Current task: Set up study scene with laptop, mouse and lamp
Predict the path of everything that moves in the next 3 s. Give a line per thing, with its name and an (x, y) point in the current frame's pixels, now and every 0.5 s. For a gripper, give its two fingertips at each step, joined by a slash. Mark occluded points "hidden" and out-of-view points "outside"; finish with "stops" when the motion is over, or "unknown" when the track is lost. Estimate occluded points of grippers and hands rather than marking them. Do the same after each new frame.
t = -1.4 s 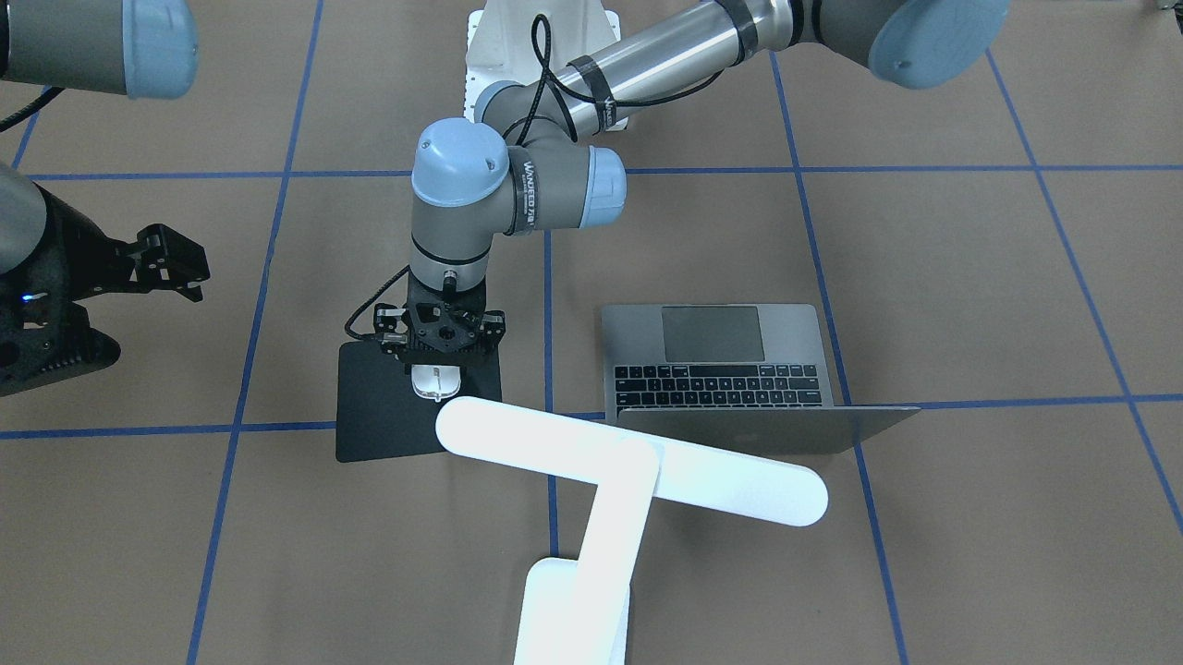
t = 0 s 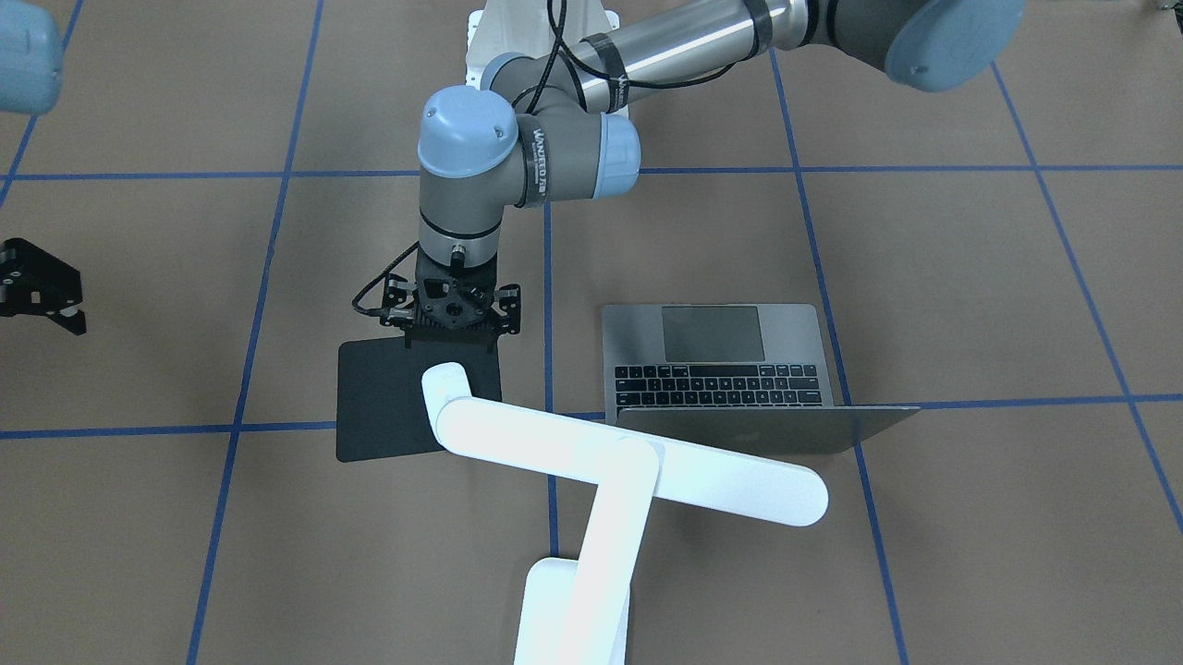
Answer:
robot's left gripper: (490, 346)/(417, 341) (591, 265)/(519, 256) (740, 231)/(669, 217) (902, 227)/(831, 211) (1097, 236)/(1025, 214) outside/(1168, 256) outside
robot's right gripper: (78, 325)/outside outside outside outside outside outside outside

